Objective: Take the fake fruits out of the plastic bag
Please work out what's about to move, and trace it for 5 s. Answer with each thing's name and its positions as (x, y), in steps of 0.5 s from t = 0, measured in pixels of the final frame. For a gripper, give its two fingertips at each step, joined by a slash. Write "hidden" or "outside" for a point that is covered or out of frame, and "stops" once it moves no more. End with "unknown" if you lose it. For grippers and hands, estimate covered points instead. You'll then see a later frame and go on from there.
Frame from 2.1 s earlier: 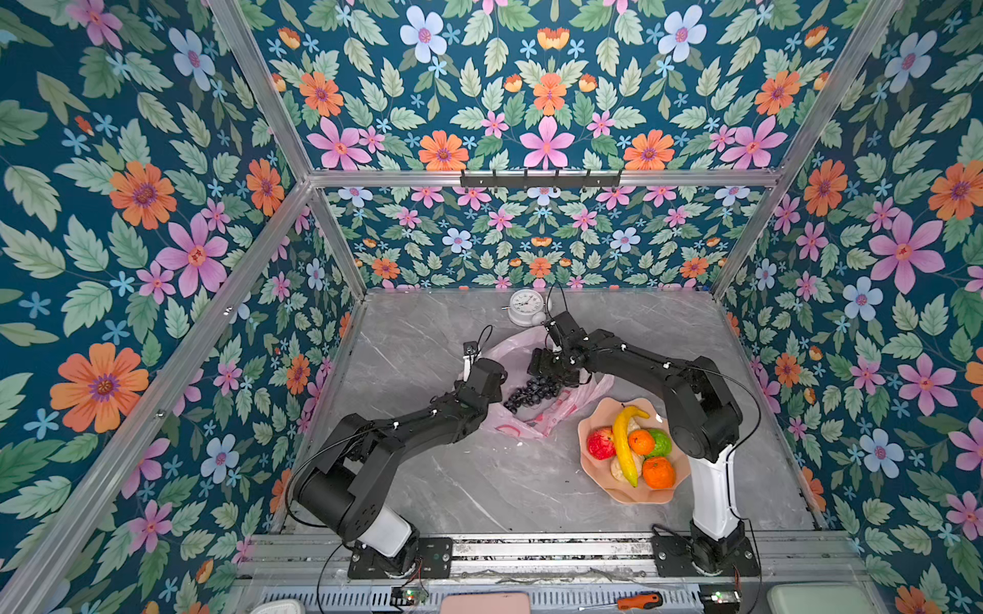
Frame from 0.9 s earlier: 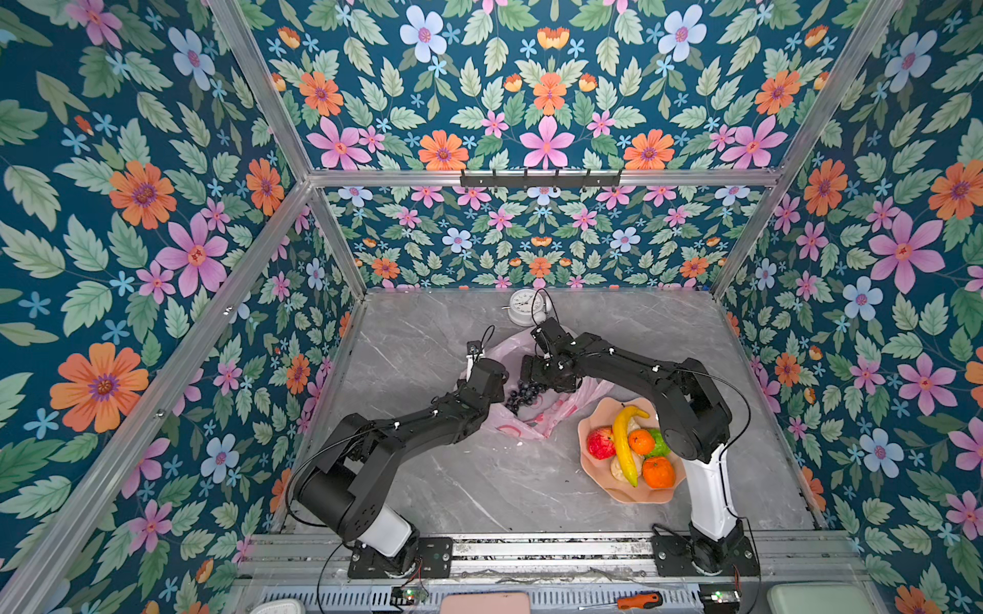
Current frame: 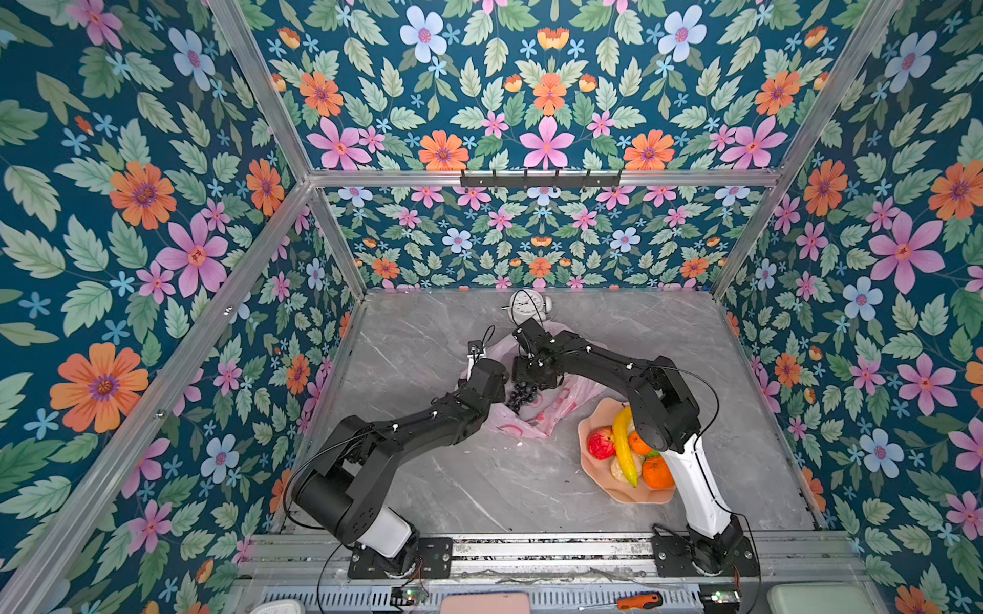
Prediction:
dark grape bunch: (528, 393) (528, 393) (528, 393) (526, 391) (525, 388) (523, 385) (529, 376) (557, 385) (580, 416) (596, 446) (606, 459)
robot's right gripper: (516, 377)/(540, 381) (520, 376)/(540, 378) (521, 373)/(537, 375) (521, 369)/(535, 370) (524, 369)/(533, 369) (527, 367)/(534, 367) (535, 358)/(542, 358) (567, 365)/(575, 363) (590, 401)/(598, 398) (608, 431)/(616, 428) (614, 446)/(622, 444)

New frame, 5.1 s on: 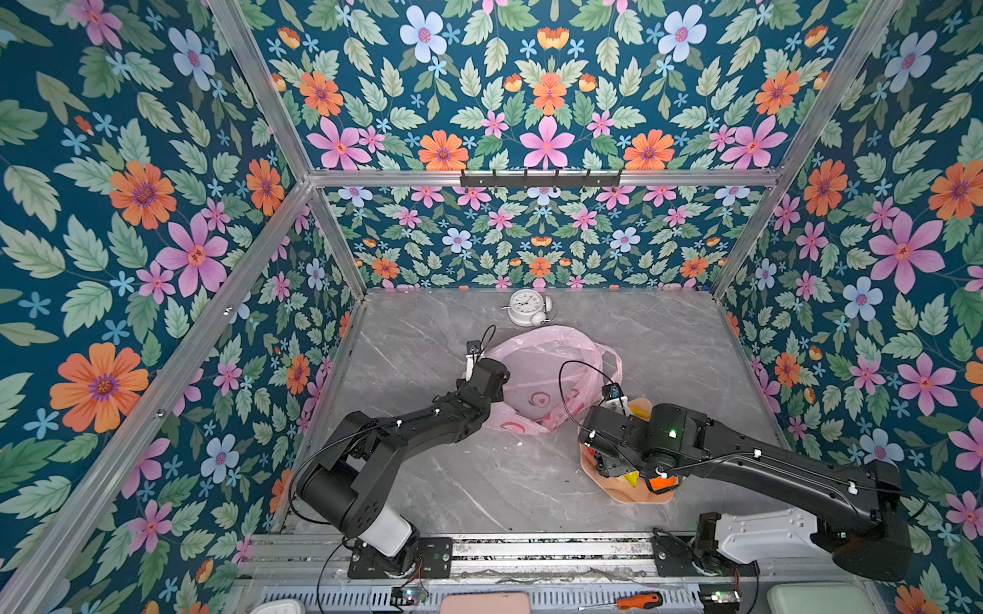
dark grape bunch: (608, 461) (617, 471) hidden hidden hidden hidden (628, 482) stops
pink plastic bag: (547, 379) (547, 379) (547, 379) (547, 379) (547, 379) (547, 379) (547, 379) (550, 377) (562, 366) (585, 334) (595, 312)
robot's left gripper: (482, 376)/(484, 375) (482, 376)/(485, 376) (483, 376)/(485, 376) (483, 376)/(486, 376) (483, 377)/(486, 376) (483, 377)/(486, 376) (483, 376)/(486, 376) (483, 376)/(486, 376) (505, 347)/(506, 347) (535, 301)/(536, 301) (541, 285)/(554, 282)
robot's right gripper: (615, 449)/(624, 446) (621, 465)/(630, 465) (628, 478)/(637, 479) (633, 482)/(644, 484) (628, 477)/(642, 480) (617, 475)/(644, 479) (610, 475)/(643, 478) (615, 469)/(651, 471) (643, 444)/(681, 455) (659, 443)/(701, 462) (663, 444)/(704, 469)

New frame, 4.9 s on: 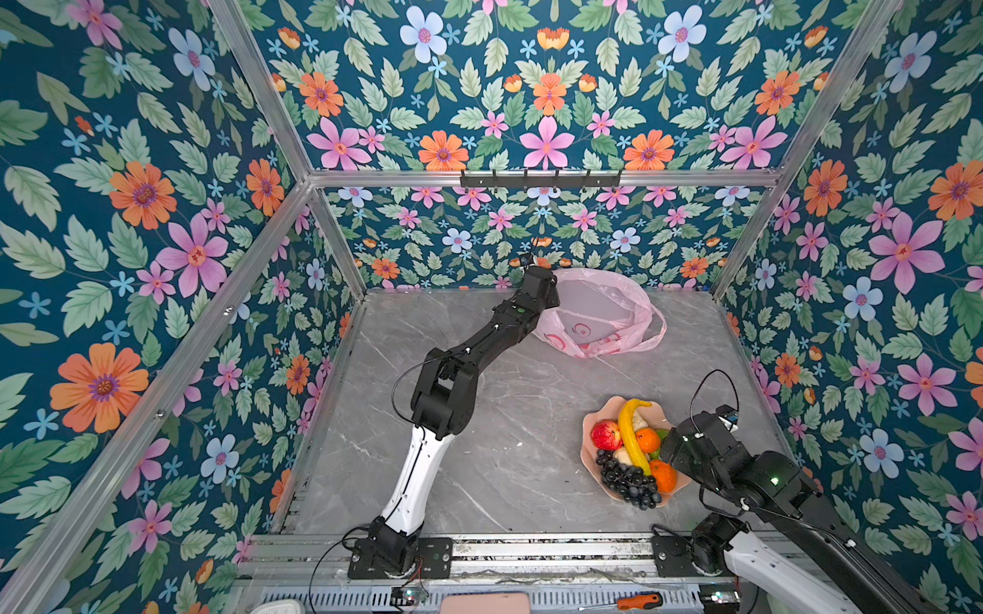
dark grape bunch: (628, 480) (628, 480) (626, 480) (618, 474) (598, 468) (577, 461) (569, 458) stops
peach scalloped fruit bowl: (634, 450) (634, 449) (630, 447) (616, 442) (592, 436) (568, 430) (555, 428) stops
robot's left gripper: (543, 287)/(549, 285) (528, 288)/(559, 283) (493, 334)/(528, 328) (474, 361)/(510, 354) (459, 375)/(495, 366) (442, 389)/(479, 378) (437, 392)/(474, 381) (422, 383)/(461, 370) (370, 379)/(409, 361) (375, 387)/(413, 376) (379, 377)/(417, 369)
robot's right gripper: (662, 444)/(702, 467) (668, 443)/(699, 478) (658, 438)/(684, 472) (643, 427)/(666, 460) (623, 418)/(646, 448) (595, 407)/(619, 434) (580, 398)/(604, 424) (605, 396)/(632, 422) (645, 372)/(686, 384) (661, 389)/(702, 396) (650, 380)/(688, 381)

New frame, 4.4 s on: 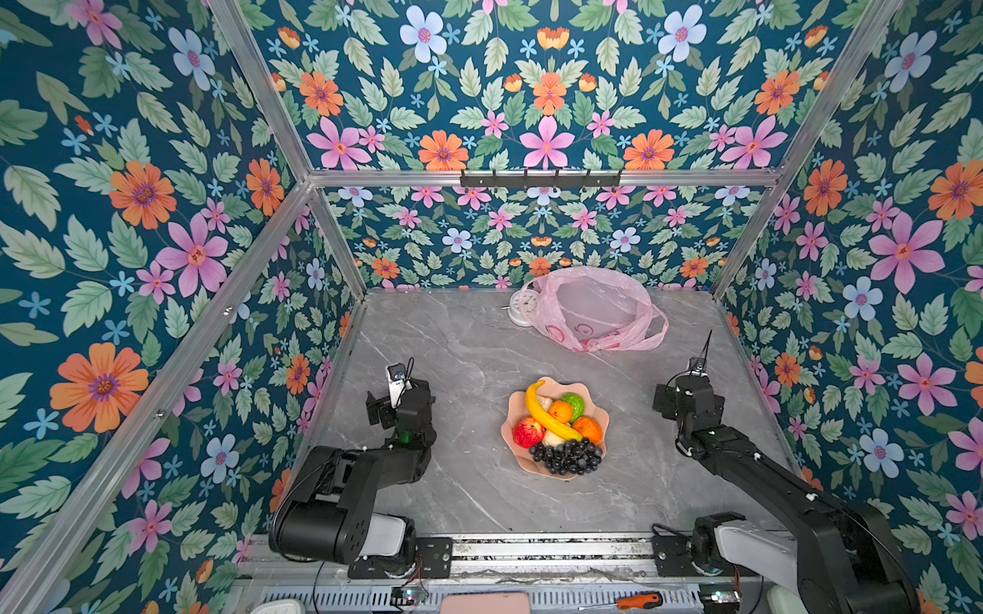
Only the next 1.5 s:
robot's left gripper: (369, 393)/(408, 380) (375, 379)/(414, 369) stops
robot's right gripper: (663, 389)/(704, 397) (652, 381)/(691, 383) stops

